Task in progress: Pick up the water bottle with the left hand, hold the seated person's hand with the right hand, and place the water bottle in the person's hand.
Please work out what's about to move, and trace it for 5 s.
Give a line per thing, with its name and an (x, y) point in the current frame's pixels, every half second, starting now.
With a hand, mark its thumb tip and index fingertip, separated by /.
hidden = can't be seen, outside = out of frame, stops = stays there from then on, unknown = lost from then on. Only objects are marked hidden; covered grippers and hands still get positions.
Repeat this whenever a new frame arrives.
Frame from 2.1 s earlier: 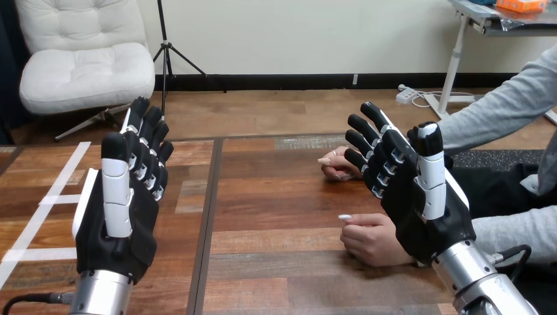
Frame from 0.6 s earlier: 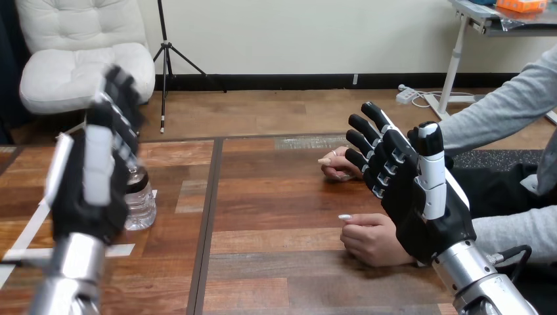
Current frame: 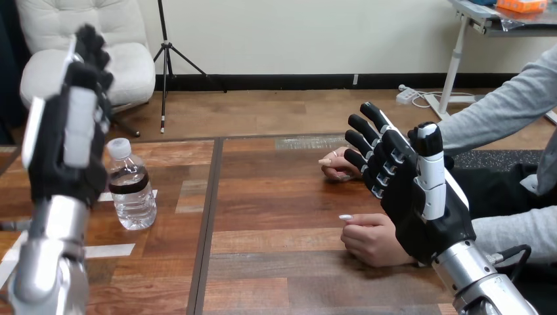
left robot hand: (84, 66)/(87, 27) (72, 40)/(74, 6) (77, 35)/(77, 10) (90, 41)/(86, 28) (103, 48)/(95, 44) (115, 52)/(101, 53) (124, 53)/(106, 57) (125, 58)/(104, 64) (122, 60)/(95, 65) (120, 62)/(85, 65) (120, 66)/(78, 65)

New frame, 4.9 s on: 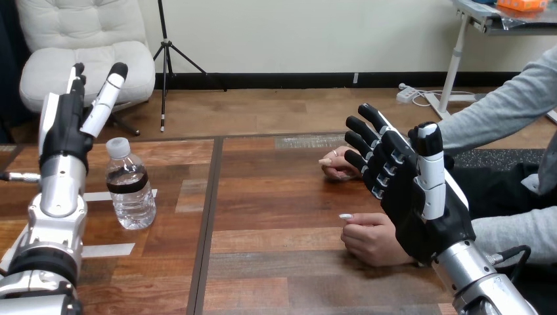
left robot hand: (120, 65)/(79, 64) (119, 70)/(75, 68) (119, 74)/(73, 72) (120, 80)/(74, 79) (122, 87)/(73, 89) (127, 95)/(76, 97) (135, 113)/(81, 112) (147, 129)/(92, 127) (153, 135)/(97, 132) (156, 138)/(101, 135) (159, 141)/(102, 137)

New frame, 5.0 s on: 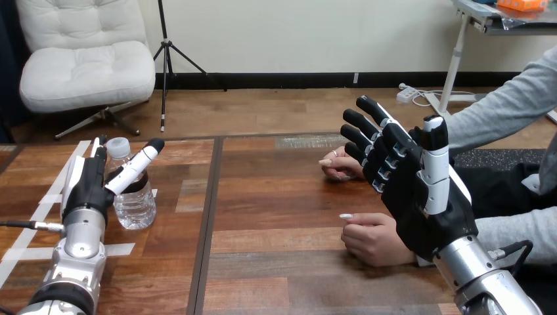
clear water bottle with white cap: (131, 185) (131, 185) (131, 185) (131, 185) (131, 185) (131, 185) (131, 186) (133, 186) (142, 187) stops
left robot hand: (159, 141)/(102, 137) (165, 151)/(102, 139) (171, 162)/(100, 139) (169, 169)/(97, 143) (168, 174)/(95, 148) (167, 177)/(94, 152) (166, 180)/(96, 155) (166, 183)/(103, 161) (169, 191)/(113, 168) (171, 197)/(118, 172) (172, 199)/(119, 174)
right robot hand: (434, 119)/(359, 99) (435, 118)/(359, 99) (435, 118)/(359, 99) (438, 117)/(360, 98) (440, 115)/(361, 96) (443, 115)/(363, 95) (445, 116)/(363, 94) (447, 116)/(363, 92) stops

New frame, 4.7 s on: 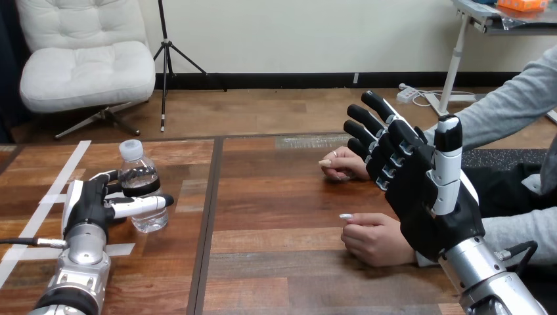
left robot hand: (171, 200)/(119, 174) (172, 197)/(119, 174) (173, 195)/(118, 173) (174, 192)/(117, 173) (175, 191)/(117, 172) (175, 192)/(115, 171) (175, 193)/(117, 172) (175, 194)/(121, 174) (175, 195)/(124, 176) (176, 191)/(123, 176) (177, 189)/(124, 176)

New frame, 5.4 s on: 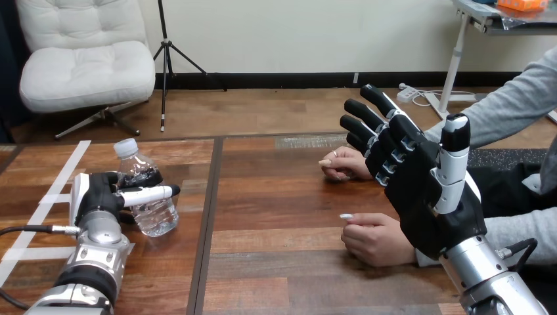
clear water bottle with white cap: (146, 189) (148, 189) (151, 191) (152, 189) (148, 183) (145, 171) (147, 164) (149, 164) (157, 168) (165, 166) (174, 160)
left robot hand: (178, 189)/(126, 177) (180, 188)/(129, 178) (184, 188)/(133, 178) (185, 190)/(137, 174) (181, 187)/(136, 166) (179, 176)/(135, 153) (182, 167)/(136, 146) (184, 164)/(137, 146) (191, 168)/(146, 151) (199, 167)/(154, 148) (208, 162)/(163, 141)
right robot hand: (457, 117)/(363, 88) (457, 117)/(363, 88) (457, 117)/(363, 88) (457, 117)/(362, 88) (457, 117)/(361, 88) (456, 117)/(361, 88) (456, 117)/(361, 87) (455, 117)/(362, 87) (438, 131)/(355, 104) (422, 142)/(350, 119) (408, 146)/(347, 127)

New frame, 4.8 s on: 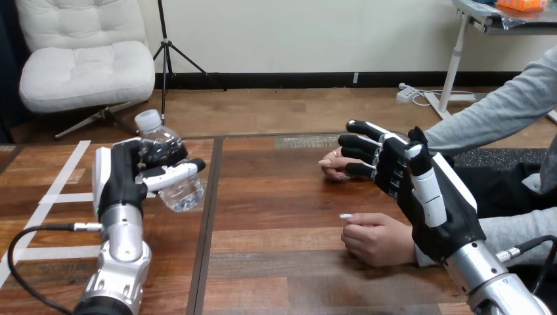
clear water bottle with white cap: (169, 162) (182, 156) (192, 154) (198, 156) (203, 158) (208, 153) (210, 151) stops
left robot hand: (203, 164)/(158, 144) (216, 160)/(172, 137) (227, 159)/(182, 134) (232, 162)/(188, 135) (237, 165)/(194, 136) (243, 161)/(198, 131) (245, 160)/(201, 128) stops
right robot hand: (414, 146)/(348, 125) (398, 145)/(346, 129) (384, 152)/(346, 134) (371, 174)/(348, 139) (358, 195)/(351, 144) (349, 211)/(352, 149) (353, 226)/(355, 159) (359, 237)/(359, 169) (365, 242)/(366, 177) (369, 245)/(371, 183) (371, 250)/(374, 190)

